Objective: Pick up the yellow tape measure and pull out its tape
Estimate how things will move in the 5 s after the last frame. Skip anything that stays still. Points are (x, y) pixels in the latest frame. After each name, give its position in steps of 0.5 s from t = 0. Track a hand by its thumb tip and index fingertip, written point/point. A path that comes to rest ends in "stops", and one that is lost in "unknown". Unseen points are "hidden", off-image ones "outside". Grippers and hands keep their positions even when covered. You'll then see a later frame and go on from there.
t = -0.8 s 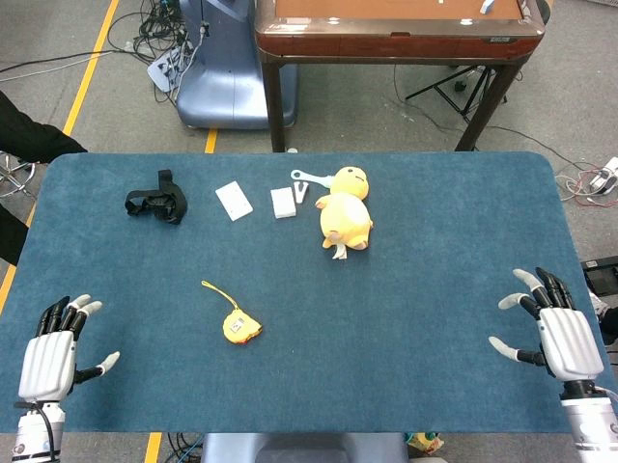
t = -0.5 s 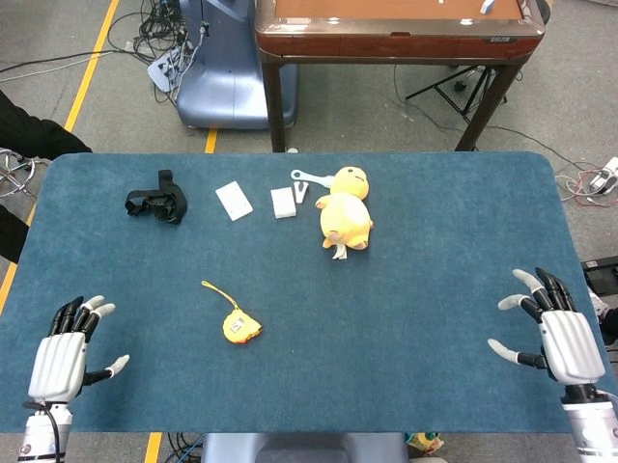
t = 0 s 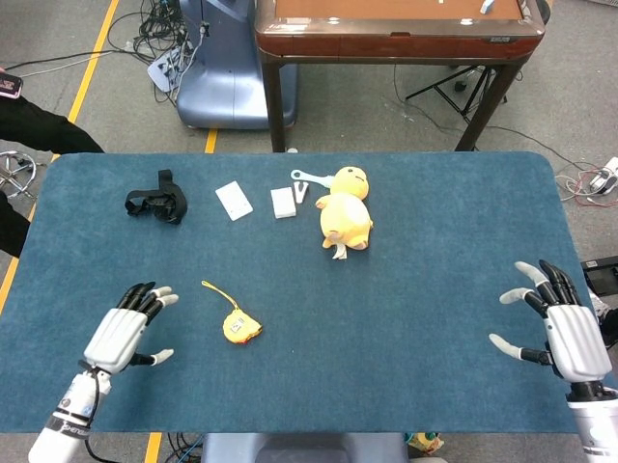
yellow tape measure: (240, 327) (240, 327) (240, 327) (240, 327) (239, 328) (236, 324) (234, 309) (246, 301) (253, 296) (257, 298) (259, 299)
left robot hand: (173, 351)/(178, 298) (215, 344)/(238, 298) (225, 345)/(249, 308) (230, 346)/(253, 310) (231, 347)/(250, 312) (231, 344)/(245, 310) (233, 330)/(241, 293) (246, 324)/(253, 283) (255, 320)/(260, 276) (260, 322)/(265, 279) (262, 322)/(267, 279)
right robot hand: (491, 336)/(501, 300) (489, 336)/(500, 299) (493, 336)/(505, 300) (500, 336)/(514, 301) (500, 335)/(513, 301) (490, 333)/(502, 298) (432, 321)/(436, 286) (346, 311)/(342, 275) (300, 310)/(294, 276) (287, 309)/(281, 275) (282, 311)/(276, 278)

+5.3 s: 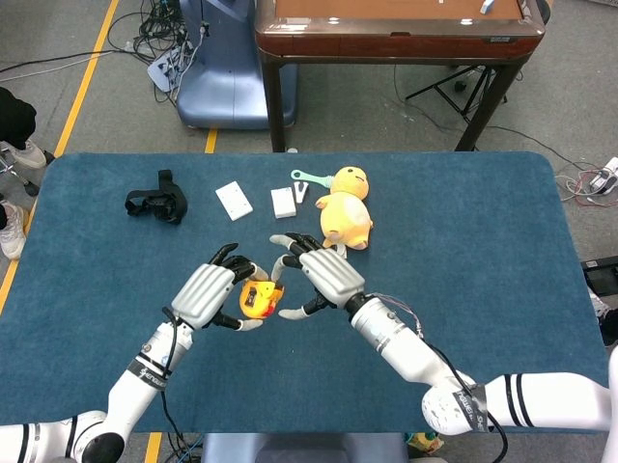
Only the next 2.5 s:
yellow tape measure: (260, 299) (254, 297) (250, 294) (247, 293) (246, 291) (241, 291)
left robot hand: (262, 322)/(267, 279) (256, 320)/(262, 278) (252, 318)/(257, 276) (249, 316)/(254, 275) (248, 314)/(252, 274) (244, 314)/(248, 274)
right robot hand: (280, 313)/(274, 280) (282, 317)/(276, 285) (287, 310)/(284, 289) (292, 294)/(292, 288) (295, 289)/(295, 283) (301, 285)/(302, 279)

